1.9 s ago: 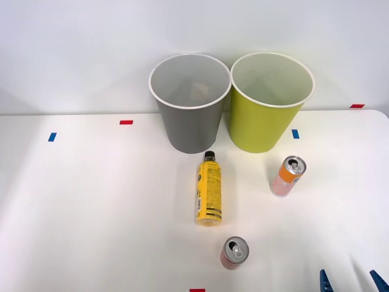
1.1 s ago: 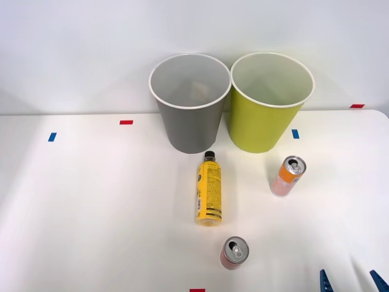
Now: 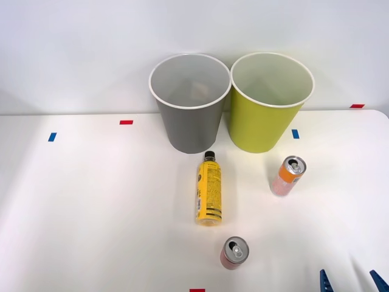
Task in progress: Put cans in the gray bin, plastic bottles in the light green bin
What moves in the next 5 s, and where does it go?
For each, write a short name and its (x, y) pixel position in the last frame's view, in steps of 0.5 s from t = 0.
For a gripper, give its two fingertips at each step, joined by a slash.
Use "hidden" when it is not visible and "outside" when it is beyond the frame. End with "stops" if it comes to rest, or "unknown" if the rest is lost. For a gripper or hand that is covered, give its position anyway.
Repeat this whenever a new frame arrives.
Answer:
robot's right gripper: (326, 273)/(372, 273) (326, 273)/(372, 273) (326, 273)/(372, 274) (318, 257)/(363, 257) (296, 222)/(339, 221) (279, 189)/(319, 189) (273, 176)/(311, 176) (271, 167)/(309, 167) (269, 165)/(307, 165) (275, 163)/(296, 163) (284, 161)/(285, 161)

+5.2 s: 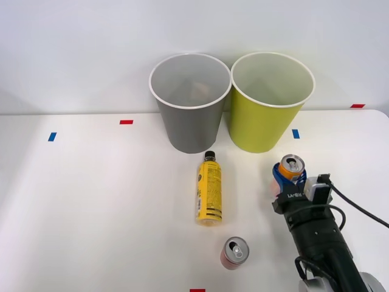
orange and pink can: (288, 175) (283, 148) (277, 122) (270, 95) (233, 66) (207, 49) (193, 46) hidden hidden hidden hidden
robot's right gripper: (285, 162)/(286, 162) (288, 159)/(289, 159) (284, 120)/(285, 120) (268, 72)/(269, 72) (231, 35)/(232, 35) (194, 30)/(195, 30) (182, 29)/(193, 27) (167, 35)/(207, 26) (194, 60)/(235, 47) (229, 96)/(271, 81) (265, 144)/(308, 132)

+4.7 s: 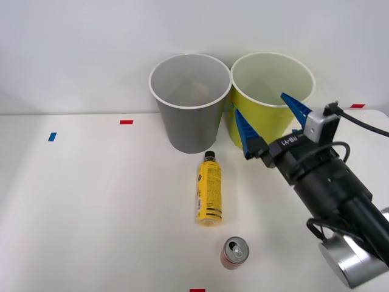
robot's right gripper: (240, 112)/(282, 97) (276, 155)/(319, 144) (298, 175)/(342, 170) (303, 185)/(348, 184) (304, 205)/(349, 205) (293, 226)/(337, 222) (295, 234)/(342, 228) (298, 256)/(347, 253) (300, 265)/(350, 264) stops

